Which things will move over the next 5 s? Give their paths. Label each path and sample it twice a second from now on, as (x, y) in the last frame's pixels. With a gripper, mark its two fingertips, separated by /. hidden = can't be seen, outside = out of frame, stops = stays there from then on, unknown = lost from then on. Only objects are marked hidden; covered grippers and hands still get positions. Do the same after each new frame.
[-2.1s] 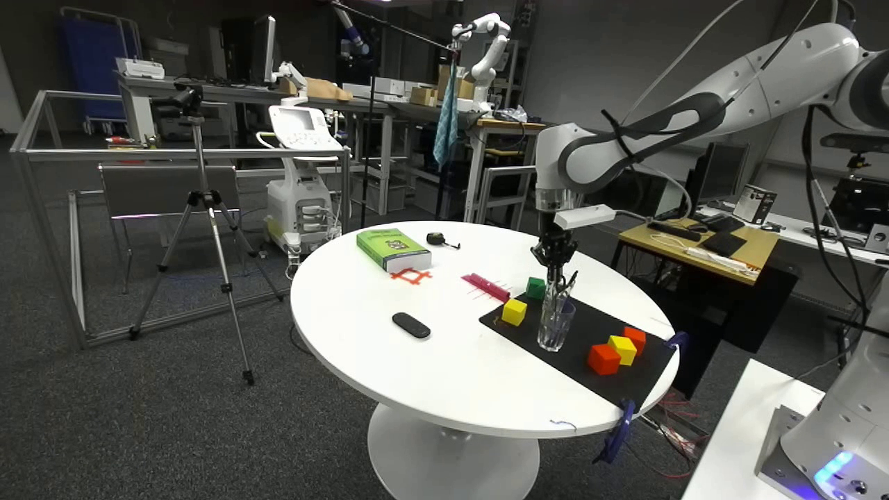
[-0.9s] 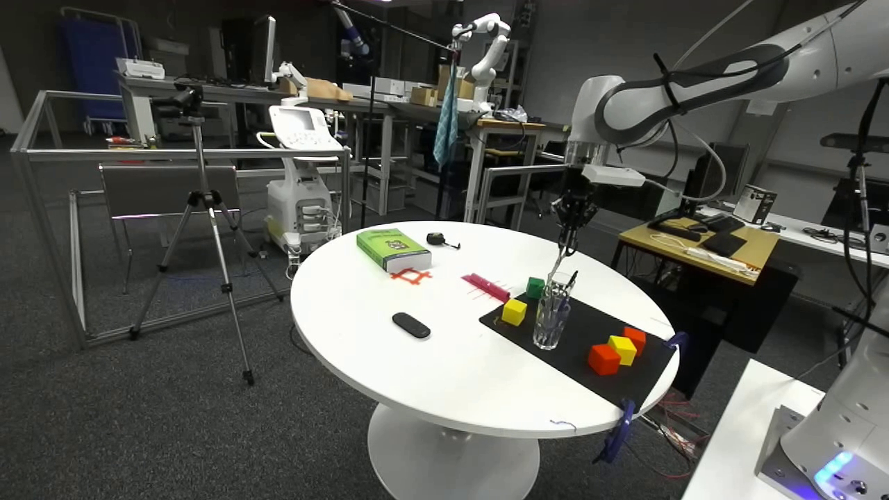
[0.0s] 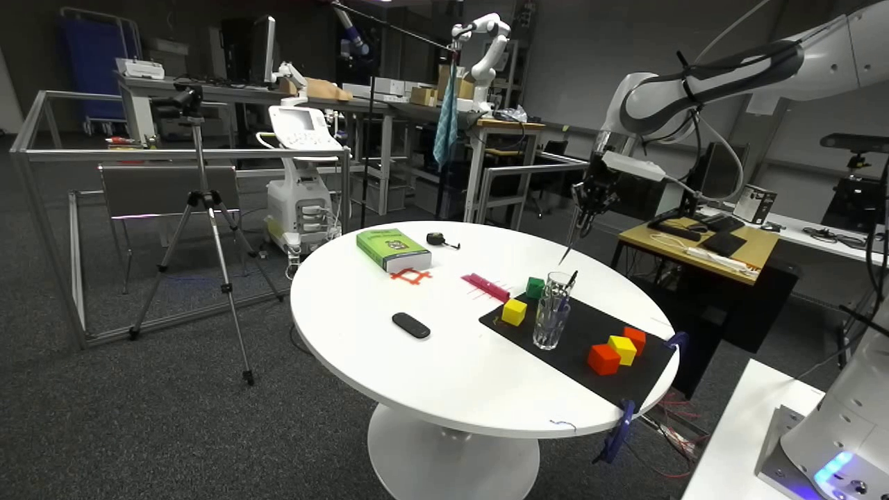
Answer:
metal scissors: (574, 236) (574, 236) (574, 237) (574, 239) (570, 248) (564, 254) (559, 259) (558, 261) (558, 244) (562, 231) (569, 241)
gripper: (583, 228)/(580, 228) (583, 227)/(580, 227) (583, 230)/(580, 229) (584, 230)/(581, 230) (576, 237)/(573, 237) (568, 243)/(566, 242) (567, 247)/(564, 246) (565, 250)/(562, 249) (564, 236)/(561, 235) (569, 222)/(566, 221) (576, 231)/(573, 230)

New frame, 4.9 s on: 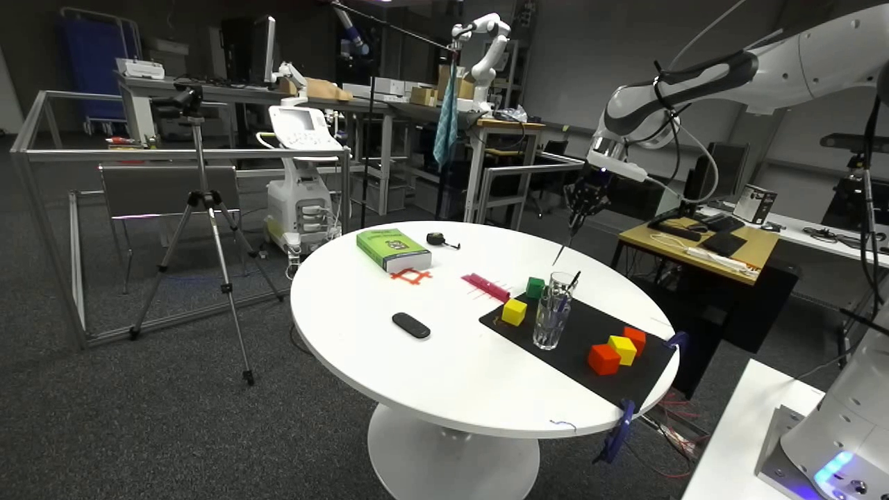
metal scissors: (568, 239) (572, 255) (573, 259) (571, 265) (565, 271) (564, 275) (561, 280) (558, 285) (558, 290) (551, 304) (551, 305)
gripper: (575, 229)/(572, 228) (579, 242)/(576, 241) (581, 245)/(578, 245) (580, 249)/(577, 248) (573, 256)/(570, 255) (571, 261)/(567, 260) (567, 265)/(564, 264) (564, 268)/(561, 267) (567, 271)/(560, 269) (574, 269)/(551, 261) (573, 261)/(544, 251)

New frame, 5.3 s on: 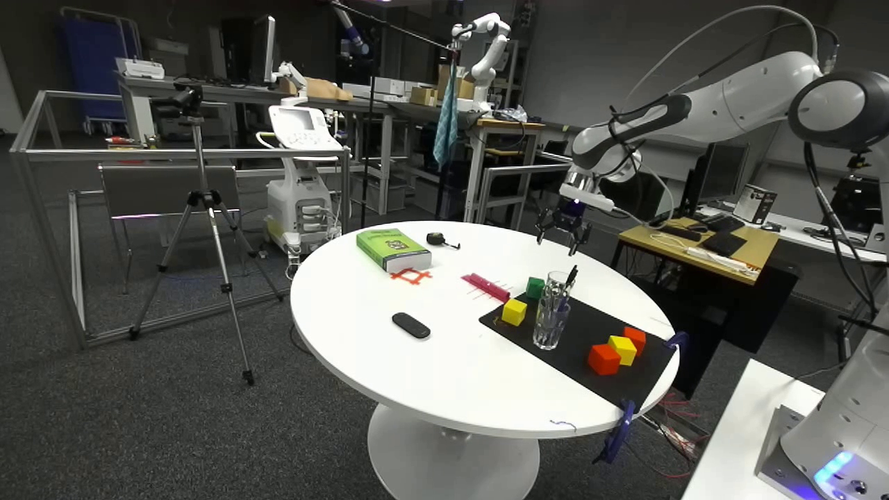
gripper: (569, 256)/(540, 246) (562, 249)/(532, 239) (562, 254)/(530, 246) (564, 260)/(531, 253) (564, 262)/(531, 255) (556, 263)/(525, 255) (551, 274)/(520, 265) (550, 280)/(519, 272) (555, 285)/(525, 278) (557, 291)/(527, 285) (554, 295)/(531, 290)

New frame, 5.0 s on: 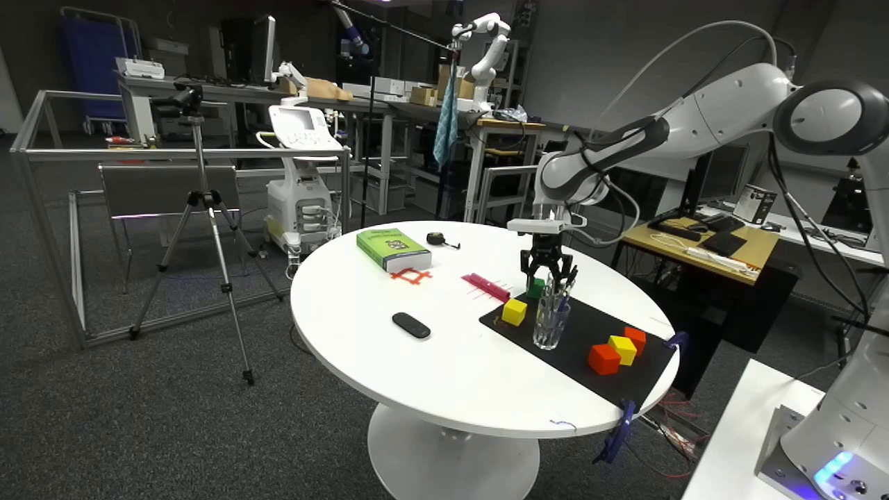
metal scissors: (551, 306) (549, 305) (546, 301) (545, 292) (545, 274) (548, 259) (554, 247) (560, 237) (564, 233) (564, 233) (563, 244)
gripper: (554, 295)/(531, 290) (547, 295)/(542, 294) (544, 290)/(543, 290) (543, 281)/(542, 280) (542, 261)/(541, 261) (547, 241)/(545, 240) (554, 230)/(552, 230) (561, 222)/(559, 222) (567, 220)/(565, 220) (567, 221)/(565, 220) (566, 230)/(564, 229)

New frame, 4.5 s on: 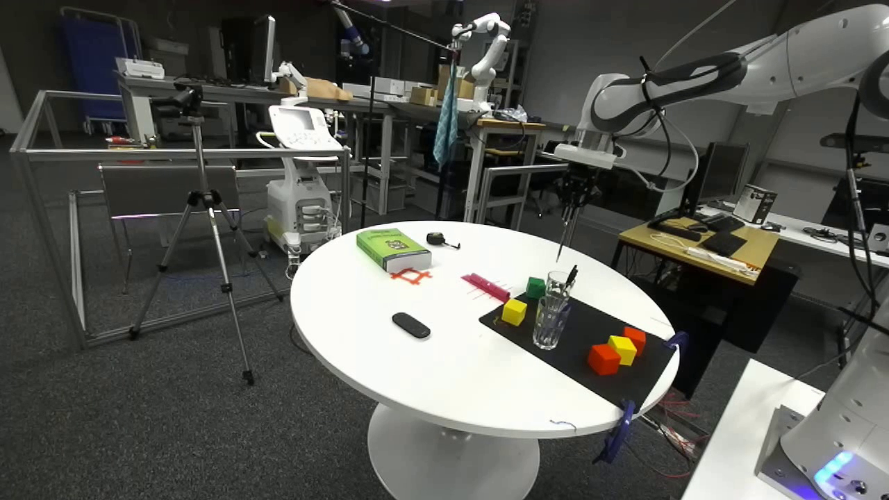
metal scissors: (564, 233) (563, 245) (563, 253) (563, 259) (563, 265) (561, 269) (560, 273) (559, 279) (557, 286) (555, 293) (554, 294)
gripper: (567, 221)/(565, 220) (566, 231)/(564, 230) (565, 239)/(563, 239) (564, 245)/(563, 245) (565, 250)/(563, 250) (564, 254)/(562, 254) (563, 258)/(561, 258) (562, 263)/(560, 263) (561, 267)/(560, 267) (567, 269)/(554, 267) (573, 265)/(545, 260)

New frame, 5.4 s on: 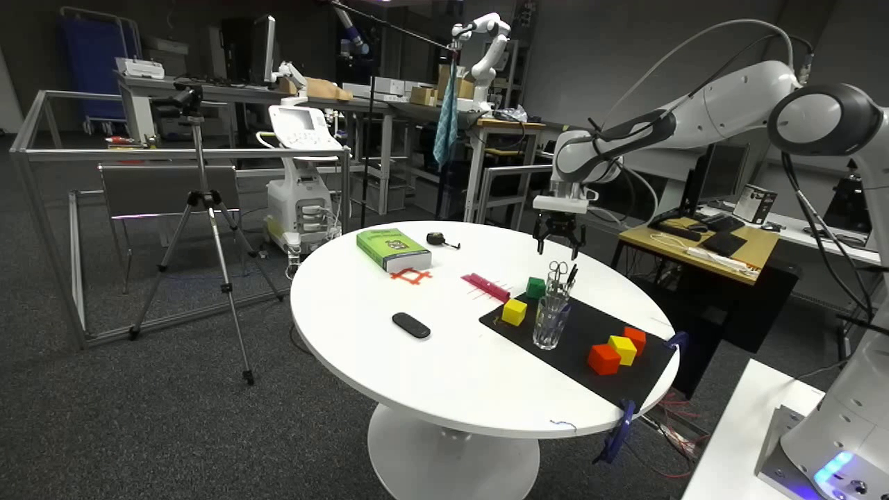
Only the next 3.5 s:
gripper: (572, 260)/(542, 255) (570, 247)/(540, 242) (572, 229)/(541, 225) (576, 220)/(545, 217) (586, 211)/(556, 208) (596, 207)/(568, 205) (601, 210)/(575, 209) (603, 213)/(578, 214)

